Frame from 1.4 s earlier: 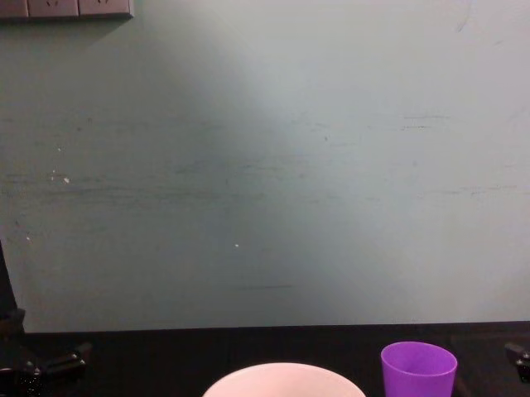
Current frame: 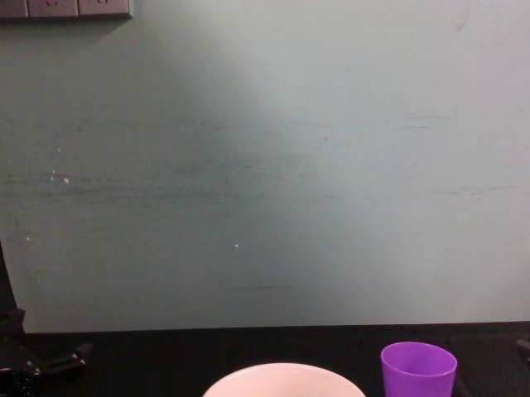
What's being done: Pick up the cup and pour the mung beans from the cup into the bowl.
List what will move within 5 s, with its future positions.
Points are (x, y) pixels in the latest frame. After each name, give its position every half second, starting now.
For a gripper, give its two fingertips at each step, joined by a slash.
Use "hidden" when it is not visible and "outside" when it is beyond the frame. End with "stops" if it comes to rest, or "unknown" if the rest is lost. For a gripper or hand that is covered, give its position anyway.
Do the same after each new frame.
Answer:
purple plastic cup: (417, 392) (417, 392) (417, 392) (417, 392) (417, 392) (417, 392) (417, 392) (417, 392) (415, 369) (414, 347) (416, 310)
right gripper: (520, 346)/(528, 316) (494, 367)/(518, 344) (468, 388)/(506, 372) (438, 395)/(484, 374) (413, 395)/(459, 364) (397, 395)/(441, 366) (383, 386)/(432, 355) (377, 385)/(430, 353) (376, 359)/(425, 331) (376, 334)/(420, 309) (378, 293)/(418, 274)

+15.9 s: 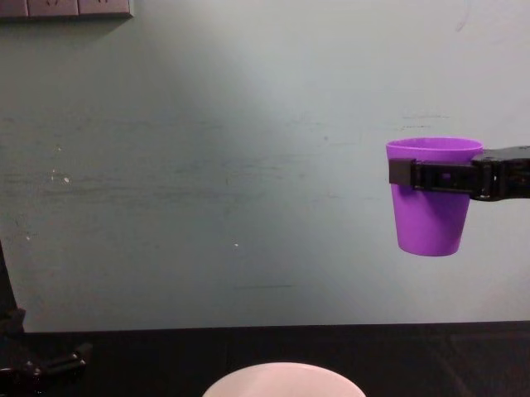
purple plastic cup: (432, 194) (432, 194) (432, 194) (432, 194) (416, 192) (384, 222) (379, 255) (375, 278) (363, 290) (349, 305) (342, 315)
mung beans: hidden hidden hidden hidden hidden hidden hidden hidden (384, 293) hidden (343, 327)
right gripper: (391, 171)/(427, 164) (391, 171)/(427, 164) (391, 171)/(427, 164) (391, 171)/(427, 164) (375, 169)/(413, 160) (343, 207)/(383, 188) (343, 267)/(375, 221) (347, 310)/(366, 242) (339, 326)/(346, 250) (325, 345)/(325, 264) (323, 352)/(311, 281)

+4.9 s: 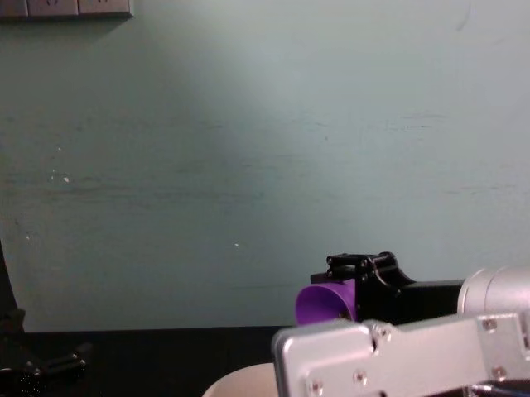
purple plastic cup: (343, 314) (340, 316) (342, 316) (341, 309) (341, 299) (362, 283) (394, 276) (403, 311) (410, 336) (413, 340) (420, 368)
mung beans: (346, 323) (333, 341) (330, 347) (322, 351) hidden hidden hidden hidden hidden hidden hidden
right gripper: (321, 352)/(312, 280) (329, 356)/(306, 286) (333, 359)/(305, 291) (336, 352)/(298, 289) (339, 342)/(294, 291) (347, 316)/(337, 266) (360, 292)/(397, 243) (365, 310)/(404, 276) (369, 321)/(410, 300) (374, 324)/(415, 304) (384, 351)/(426, 332)

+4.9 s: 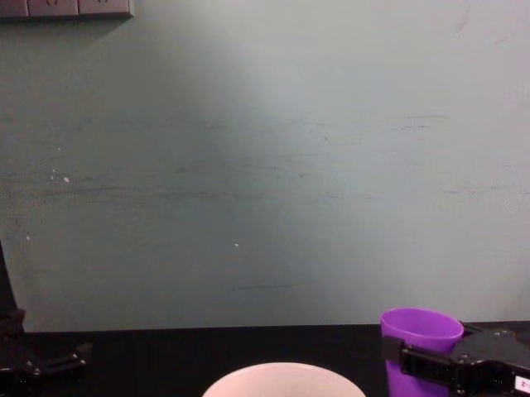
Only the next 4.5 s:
purple plastic cup: (420, 364) (418, 383) (420, 389) (418, 390) (416, 391) (413, 392) (416, 394) stops
right gripper: (384, 347)/(426, 328) (384, 371)/(425, 349) (386, 378)/(427, 356) (384, 380)/(425, 357) (381, 383)/(423, 358) (378, 385)/(420, 359) (390, 347)/(438, 322) (401, 310)/(457, 285) (466, 304)/(528, 283) (470, 307)/(528, 285)

